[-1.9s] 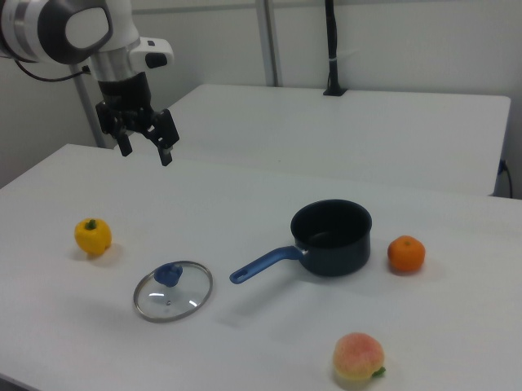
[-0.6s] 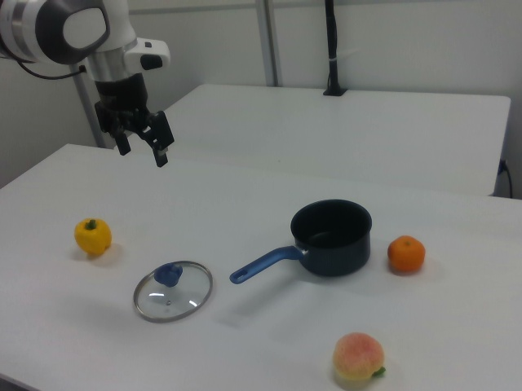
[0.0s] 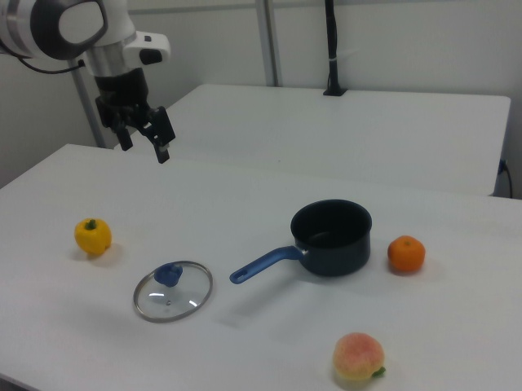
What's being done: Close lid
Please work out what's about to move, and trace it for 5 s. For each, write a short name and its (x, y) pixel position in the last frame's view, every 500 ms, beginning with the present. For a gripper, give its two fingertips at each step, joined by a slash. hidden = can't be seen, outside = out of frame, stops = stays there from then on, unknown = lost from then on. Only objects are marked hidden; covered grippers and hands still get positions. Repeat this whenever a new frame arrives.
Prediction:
gripper: (163, 159)/(130, 148) (201, 160)/(171, 144) (256, 182)/(228, 166) (283, 206)/(256, 190) (276, 215)/(249, 199) (206, 244)/(177, 231) (167, 272)/(138, 261) (172, 275)/(143, 264) (177, 277)/(151, 266) (176, 278)/(156, 270) (177, 277)/(156, 268)

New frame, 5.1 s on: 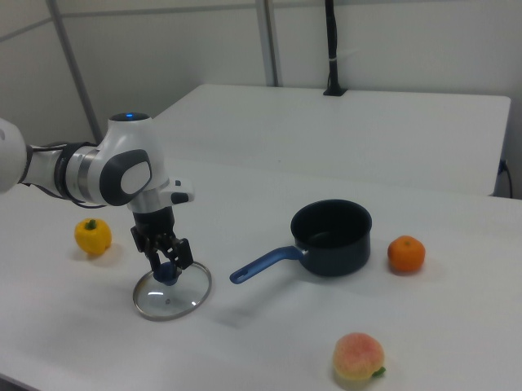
glass lid with blue knob: (172, 290) (173, 290) (172, 284) (167, 263) (164, 238) (168, 200) (204, 187) (250, 196) (291, 209) (323, 215) (334, 207)
gripper: (177, 277)/(156, 268) (181, 277)/(156, 267) (179, 277)/(159, 270) (175, 268)/(155, 261) (166, 223)/(146, 216) (167, 177)/(146, 170) (204, 172)/(185, 162) (264, 183)/(246, 173) (302, 208)/(286, 197) (326, 205)/(312, 191) (335, 198)/(321, 185)

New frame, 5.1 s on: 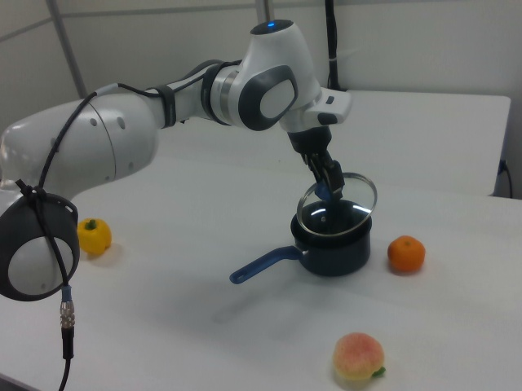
glass lid with blue knob: (337, 204) (335, 209) (332, 214) (330, 219) (329, 220) stops
gripper: (336, 198)/(322, 185) (335, 203)/(321, 189) (331, 210)/(318, 196) (331, 212)/(317, 198) (329, 215)/(316, 201) (330, 217)/(311, 198) (325, 195)/(305, 175) (247, 166)/(228, 145) (143, 154)/(126, 133) (151, 152)/(117, 141) (183, 160)/(147, 152)

